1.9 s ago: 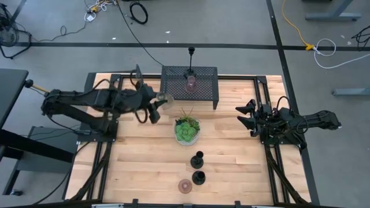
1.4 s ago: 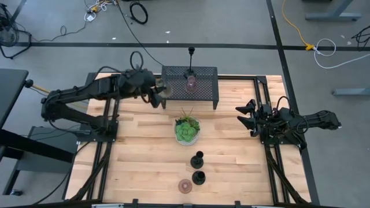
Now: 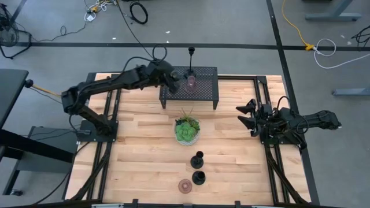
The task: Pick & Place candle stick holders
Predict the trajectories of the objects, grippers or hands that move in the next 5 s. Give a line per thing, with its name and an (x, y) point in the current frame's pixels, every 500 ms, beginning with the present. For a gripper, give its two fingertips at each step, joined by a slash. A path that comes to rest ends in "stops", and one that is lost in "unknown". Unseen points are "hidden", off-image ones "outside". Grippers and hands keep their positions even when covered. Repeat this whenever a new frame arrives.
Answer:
clear glass candle holder: (175, 80) (179, 81) (180, 81) (180, 82) stops
robot's left gripper: (175, 76)/(178, 79) (177, 77)/(180, 80) (178, 78)/(181, 81) (178, 78)/(181, 81) (176, 79)/(180, 82) (178, 77)/(182, 81) (179, 77)/(183, 82) (178, 74)/(182, 79) (179, 83)/(183, 89) (179, 98)/(181, 105) (179, 98)/(181, 105)
robot's right gripper: (237, 116)/(236, 108) (239, 114)/(238, 106) (239, 115)/(237, 107) (239, 116)/(237, 108) (237, 120)/(234, 112) (240, 125)/(235, 117) (220, 148)/(217, 138) (214, 157)/(213, 147) (204, 160)/(204, 150) (197, 166)/(197, 156) (195, 165)/(195, 156)

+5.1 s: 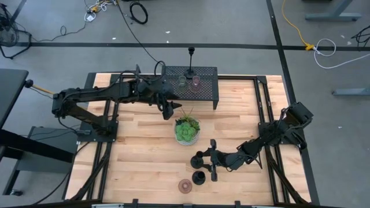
black metal candlestick holder: (198, 160) (197, 160) (197, 159) (200, 151) (206, 138) (206, 126) (200, 116) (193, 115) (191, 112) (188, 111) (184, 111)
robot's left gripper: (179, 98)/(181, 105) (179, 98)/(181, 105) (179, 98)/(181, 105) (179, 98)/(181, 105) (179, 98)/(181, 105) (184, 101)/(185, 108) (190, 107)/(189, 115) stops
robot's right gripper: (195, 165)/(195, 157) (195, 161)/(195, 160) (195, 157)/(195, 157) (199, 150)/(199, 150) (209, 135)/(209, 135) (209, 120)/(209, 120) (201, 112)/(201, 112) (192, 109)/(192, 108) (193, 106)/(193, 106) (190, 106)/(190, 106) (183, 106)/(183, 106)

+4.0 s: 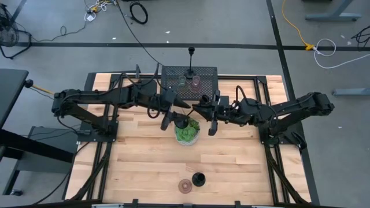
black metal candlestick holder: (191, 112) (188, 111) (184, 111) (183, 110) (183, 110) (183, 110) (183, 109) (181, 97) (177, 76) (171, 62) (172, 58)
robot's left gripper: (191, 108)/(189, 117) (191, 108)/(189, 117) (191, 108)/(189, 117) (190, 110)/(189, 115) (190, 112)/(190, 112) (189, 112)/(189, 112) (189, 112)/(189, 112) (189, 105)/(189, 105) (185, 81)/(185, 81) (177, 61)/(177, 61) (179, 56)/(179, 56)
robot's right gripper: (193, 106)/(193, 106) (190, 106)/(190, 106) (183, 106)/(183, 106) (183, 106)/(183, 105) (183, 106)/(183, 106) (182, 109)/(182, 108) (182, 112)/(182, 107) (184, 113)/(186, 103) (190, 113)/(193, 103) stops

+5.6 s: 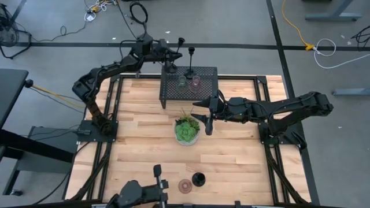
black metal candlestick holder: (175, 57) (177, 59) (176, 60) (175, 61) (173, 62) (173, 63) (172, 63) (171, 65) (171, 60) (172, 62) (173, 64)
robot's left gripper: (182, 55)/(182, 55) (184, 57)/(184, 57) (185, 58)/(185, 58) (184, 58)/(185, 58) (184, 58)/(185, 58) (184, 57)/(185, 59) (180, 54)/(181, 58) (172, 59)/(173, 63) (169, 60)/(170, 65) (166, 71)/(167, 75) (168, 76)/(169, 80)
robot's right gripper: (191, 114)/(193, 105) (191, 114)/(193, 104) (191, 114)/(193, 105) (191, 114)/(193, 105) (191, 114)/(193, 105) (191, 114)/(193, 105) (191, 114)/(193, 105) (191, 114)/(193, 105) (191, 115)/(194, 106) (197, 132)/(198, 123) (206, 157)/(206, 148)

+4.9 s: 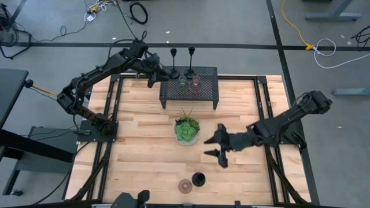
black metal candlestick holder: (199, 179) (199, 179) (199, 179) (199, 179) (199, 180) (199, 181) (200, 177) (204, 153) (208, 124) (210, 99) (212, 83)
robot's right gripper: (204, 152)/(205, 143) (208, 175)/(207, 165) (203, 187)/(202, 177) (199, 180)/(199, 171) (199, 177)/(199, 176) (199, 177)/(199, 177) (200, 174)/(200, 174) (205, 151)/(205, 151) (211, 121)/(211, 121) (211, 96)/(211, 96) (215, 77)/(215, 77)

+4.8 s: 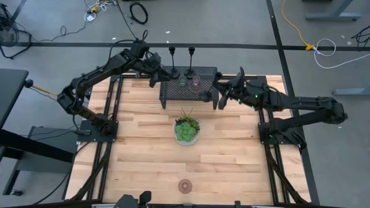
black metal candlestick holder: (211, 87) (213, 76) (210, 69) (210, 68) (209, 66) stops
robot's left gripper: (170, 76)/(170, 80) (170, 75)/(170, 79) (173, 79)/(173, 84) stops
robot's right gripper: (213, 84)/(213, 84) (215, 72)/(215, 72) (212, 65)/(212, 65) (211, 61)/(211, 61) (209, 60)/(209, 60) (209, 61)/(209, 60) (208, 62)/(210, 61) (206, 67)/(209, 64) (203, 97)/(204, 93) (203, 133)/(203, 129) (207, 162)/(207, 158)

